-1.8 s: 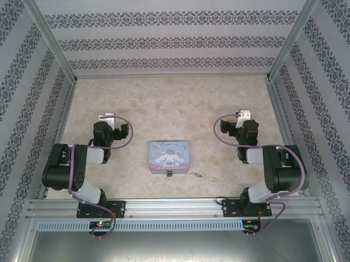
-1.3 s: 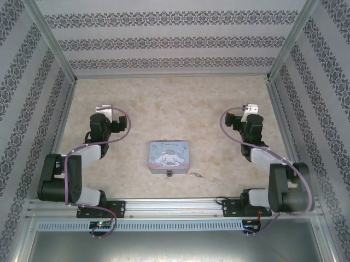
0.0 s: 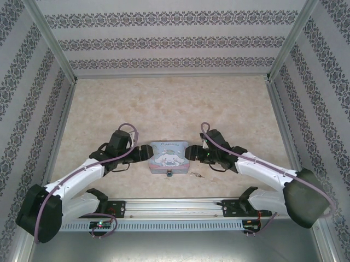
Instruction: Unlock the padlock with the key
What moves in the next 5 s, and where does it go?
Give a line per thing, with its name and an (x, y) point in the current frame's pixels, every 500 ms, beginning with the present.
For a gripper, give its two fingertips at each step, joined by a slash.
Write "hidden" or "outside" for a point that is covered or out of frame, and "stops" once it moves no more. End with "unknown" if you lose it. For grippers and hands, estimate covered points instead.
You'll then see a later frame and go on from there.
blue cartoon tin box: (170, 157) (169, 149) (173, 138) (175, 133) stops
small teal padlock: (170, 174) (170, 165) (173, 153) (175, 148) stops
robot's left gripper: (141, 155)/(153, 152) (150, 151)/(159, 149) (158, 132)/(169, 129) (157, 131)/(171, 128) (144, 121)/(160, 117) (141, 123)/(157, 118) (141, 128)/(156, 122) stops
robot's right gripper: (187, 154)/(198, 156) (182, 148)/(187, 149) (188, 132)/(193, 135) (184, 127)/(193, 132) (194, 135)/(205, 140) (192, 161)/(199, 161) (193, 171)/(199, 170) (193, 172)/(199, 171) (194, 173)/(199, 172) (191, 174)/(199, 172) (191, 172)/(197, 170)

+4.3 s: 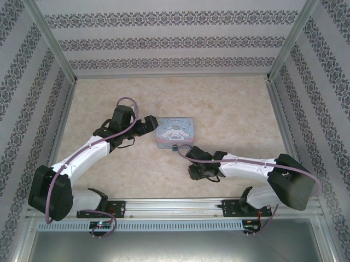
robot's left gripper: (141, 130)/(156, 123) (141, 130)/(156, 123) (141, 131)/(156, 125) (141, 132)/(156, 125) (141, 132)/(156, 125) (141, 133)/(156, 126) (147, 132)/(161, 125) (161, 129)/(169, 123) (176, 133)/(181, 129) (184, 134)/(187, 132) (186, 134)/(187, 133)
robot's right gripper: (193, 174)/(199, 172) (191, 174)/(197, 172) (193, 174)/(200, 172) (195, 177)/(202, 174) (197, 175)/(199, 174) (197, 174)/(198, 174) (195, 158)/(195, 158) (190, 148)/(190, 148) (185, 146)/(185, 146) stops

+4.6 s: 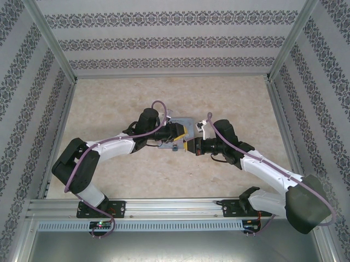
small silver keys on a ring: (185, 145) (185, 144) (185, 144) (181, 133) (177, 122) (172, 111) stops
robot's left gripper: (185, 134)/(187, 132) (186, 134)/(188, 133) (187, 134)/(187, 134) (185, 128)/(186, 128) (178, 110)/(178, 110) (170, 102)/(171, 102) stops
robot's right gripper: (184, 146)/(184, 145) (185, 145)/(185, 145) (185, 145)/(185, 145) (193, 134)/(200, 135) (189, 118)/(193, 122) (184, 112)/(185, 113) (177, 105)/(178, 107) (174, 105)/(174, 106) (172, 107)/(172, 108) stops

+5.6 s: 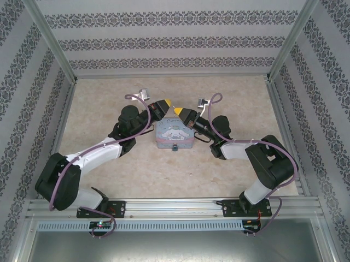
blue cartoon tin box: (175, 133) (175, 133) (175, 133) (175, 132) (174, 131) (175, 128) (176, 127) (177, 126) (180, 124) stops
small silver keys on a ring: (174, 109) (183, 118) (188, 127) (188, 128) (185, 127) stops
robot's left gripper: (168, 102)/(169, 101) (153, 122)/(166, 119) (158, 147)/(172, 148) (163, 152)/(175, 154) (170, 148)/(180, 151) (168, 144)/(178, 147) (169, 142)/(179, 145) (175, 142)/(184, 144) (176, 139)/(183, 138) (175, 138)/(182, 135) (174, 138)/(180, 133)
robot's right gripper: (176, 109)/(176, 110) (185, 119)/(185, 119) (190, 128)/(190, 128) (189, 128)/(190, 129) (187, 127)/(187, 128) stops

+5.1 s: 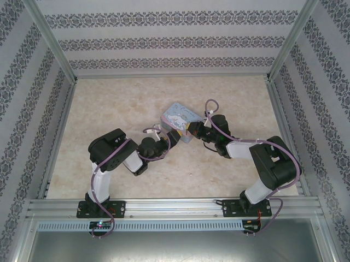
blue cartoon tin box: (182, 122) (182, 122) (182, 122) (182, 122) (182, 122) (182, 122) (180, 122) (175, 124) (177, 126) stops
small silver keys on a ring: (185, 126) (185, 126) (185, 126) (185, 126) (185, 126) (186, 126) (186, 130) (185, 142) (184, 151) (184, 148) (182, 146)
robot's left gripper: (174, 138)/(180, 133) (174, 139)/(179, 134) (175, 137)/(180, 133) (174, 137)/(177, 134) (173, 137)/(176, 135) (175, 136)/(177, 135) (174, 136)/(175, 135) (171, 140)/(172, 139) (174, 142)/(174, 141) (176, 142)/(176, 141) (178, 140)/(178, 139)
robot's right gripper: (187, 126)/(187, 127) (187, 126)/(187, 127) (187, 126)/(187, 127) (187, 126)/(188, 126) (187, 126)/(187, 127) (187, 126)/(187, 127) (189, 129)/(189, 129) (187, 147)/(188, 147) (186, 154)/(186, 154) (184, 150)/(184, 151) (183, 147)/(183, 148)

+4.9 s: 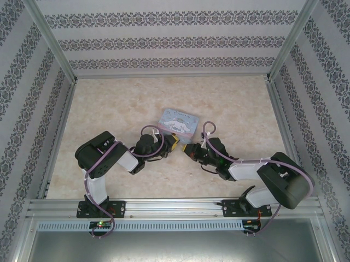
small silver keys on a ring: (182, 146) (182, 145) (181, 143) (181, 143) (182, 144) (181, 143) (180, 141) (180, 139) stops
robot's right gripper: (183, 148)/(184, 148) (183, 147)/(183, 148) (182, 145)/(182, 145) (182, 144)/(182, 144) (184, 147)/(184, 148) (182, 145)/(182, 145) (182, 144)/(183, 144) (182, 141)/(182, 141) stops

